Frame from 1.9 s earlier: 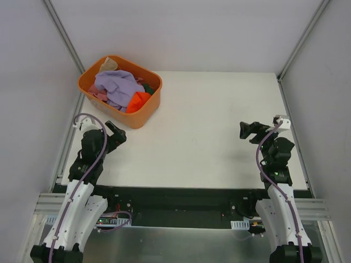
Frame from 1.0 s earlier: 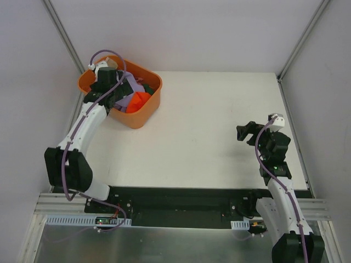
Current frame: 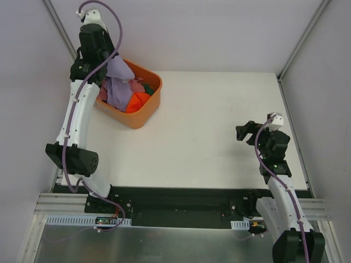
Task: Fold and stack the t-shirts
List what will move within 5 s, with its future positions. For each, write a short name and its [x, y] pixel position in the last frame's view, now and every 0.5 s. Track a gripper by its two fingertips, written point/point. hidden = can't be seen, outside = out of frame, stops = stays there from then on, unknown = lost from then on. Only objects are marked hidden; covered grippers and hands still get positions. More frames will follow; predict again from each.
purple t-shirt: [118, 79] [147, 70] [190, 89] [223, 123] [201, 139] [200, 139] [200, 139] [200, 139] [200, 139] [202, 136] [196, 126]
robot's left gripper: [110, 45]/[111, 45] [148, 26]/[149, 26] [211, 44]/[211, 45] [201, 85]/[202, 85] [153, 131]/[171, 135] [146, 155]/[164, 155] [144, 155]/[158, 151] [154, 150]/[155, 149] [153, 149]/[154, 149] [154, 122]/[154, 122] [135, 86]/[136, 87]
robot's right gripper: [237, 126]/[254, 129] [238, 125]/[255, 128] [246, 123]/[264, 127] [251, 123]/[269, 129] [244, 127]/[261, 133] [238, 140]/[252, 149] [229, 151]/[242, 160] [230, 152]/[235, 155] [233, 151]/[233, 151] [248, 126]/[248, 126] [283, 111]/[283, 111]

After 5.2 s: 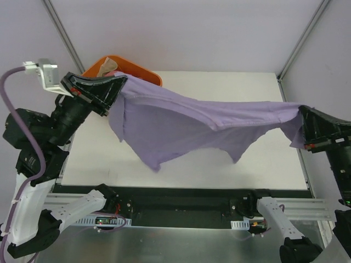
purple t-shirt: [192, 121] [197, 110] [244, 67] [216, 102] [212, 130] [211, 131] [210, 131] [209, 132] [209, 132] [207, 133] [196, 135]
orange laundry basket with clothes: [121, 91] [121, 91] [121, 91] [121, 91] [121, 91] [121, 91] [121, 91] [121, 90] [125, 81] [128, 75] [128, 75]
robot's left gripper: [127, 74]/[127, 74] [161, 19]/[162, 19] [174, 10]/[175, 10] [163, 112]/[164, 112] [160, 146]/[160, 146] [149, 161]/[165, 160] [143, 136]/[160, 133] [132, 128]/[150, 125] [144, 99]/[161, 97] [154, 126]/[170, 125] [137, 145]/[153, 139]
robot's right gripper: [303, 103]/[303, 103] [299, 54]/[299, 54] [338, 24]/[338, 24] [268, 131]/[268, 131] [254, 165]/[254, 165] [252, 157]/[268, 169] [236, 146]/[251, 153] [233, 143]/[249, 149] [226, 147]/[242, 152] [218, 157]/[235, 162] [177, 174]/[193, 171]

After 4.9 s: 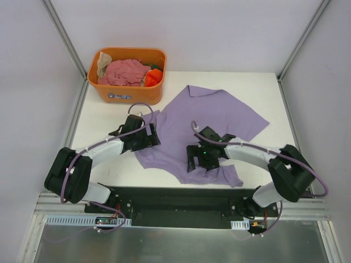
purple t-shirt: [199, 134] [184, 139] [198, 142] [215, 146] [216, 148] [217, 147] [217, 147] [217, 146] [217, 145] stops
robot's left gripper: [143, 147]/[159, 142] [131, 143]/[147, 136] [146, 149]/[163, 144] [157, 134]/[173, 130] [168, 102]/[185, 102] [161, 116]/[178, 116] [158, 131]/[175, 131] [153, 130]/[170, 128] [155, 129]/[172, 128] [167, 118]/[184, 118] [175, 113]/[191, 112]
robot's right gripper: [188, 171]/[204, 170] [178, 147]/[193, 145] [210, 123]/[225, 126] [249, 139]/[260, 153] [252, 144]/[265, 157] [242, 119]/[257, 123] [245, 121]/[253, 122] [263, 118]/[263, 118] [272, 103]/[292, 106] [243, 130]/[258, 139] [243, 130]/[258, 140]

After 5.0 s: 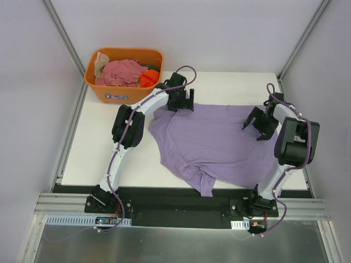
purple t-shirt: [218, 143] [220, 136] [221, 130] [221, 130] [221, 130] [219, 131] [214, 133] [213, 133] [213, 133] [213, 130] [213, 128]
robot's left gripper: [177, 111]/[193, 110] [181, 94]/[195, 92] [186, 119]/[201, 122] [169, 155]/[185, 156] [169, 150]/[173, 150] [163, 145]/[163, 145] [134, 143]/[150, 140] [158, 131]/[176, 129] [168, 114]/[185, 114] [172, 105]/[188, 104] [174, 106]/[190, 107]
robot's right gripper: [244, 129]/[258, 139] [249, 113]/[263, 122] [242, 140]/[257, 150] [238, 145]/[252, 155] [238, 146]/[252, 156] [239, 148]/[254, 158] [237, 147]/[251, 156] [238, 133]/[252, 142] [240, 123]/[255, 131] [243, 121]/[257, 130] [249, 119]/[263, 129]

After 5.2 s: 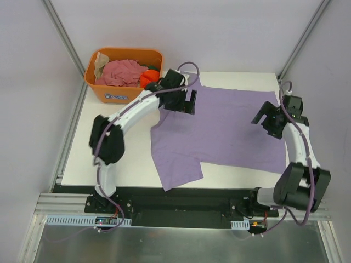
robot's left gripper: [176, 110]/[193, 113] [154, 169]/[172, 171] [163, 186]/[173, 188] [170, 183]/[170, 183] [174, 175]/[174, 175] [175, 174]/[175, 174] [174, 174]/[174, 174] [172, 177]/[172, 177] [171, 188]/[171, 188] [168, 197]/[168, 197] [175, 165]/[176, 165]
robot's right gripper: [253, 122]/[268, 133] [260, 143]/[275, 155] [258, 144]/[273, 156] [258, 144]/[273, 157] [275, 153]/[286, 170] [278, 163]/[284, 174] [279, 168]/[283, 176] [284, 170]/[284, 170] [282, 168]/[282, 168] [286, 170]/[286, 170] [283, 166]/[283, 166]

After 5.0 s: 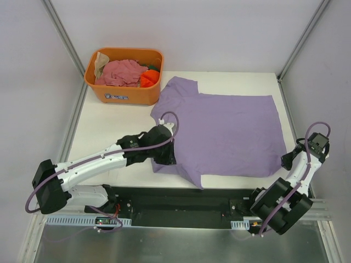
purple t-shirt: [214, 132] [216, 127] [217, 123] [217, 121] [217, 121] [215, 123] [212, 134] [208, 147] stops
robot's left gripper: [176, 162]/[176, 162] [171, 135]/[171, 135] [167, 117]/[168, 117] [168, 103]/[169, 104] [162, 96]/[180, 102] [165, 133]/[181, 134] [161, 156]/[177, 155] [151, 167]/[169, 165] [155, 150]/[173, 151] [152, 152]/[170, 153] [152, 153]/[169, 155]
robot's right gripper: [284, 165]/[284, 165] [289, 152]/[289, 152] [290, 143]/[290, 143] [288, 137]/[288, 137] [276, 122]/[292, 134] [248, 138]/[263, 147] [253, 151]/[268, 163] [252, 157]/[268, 168] [193, 133]/[206, 132] [179, 143]/[187, 140] [183, 144]/[184, 143]

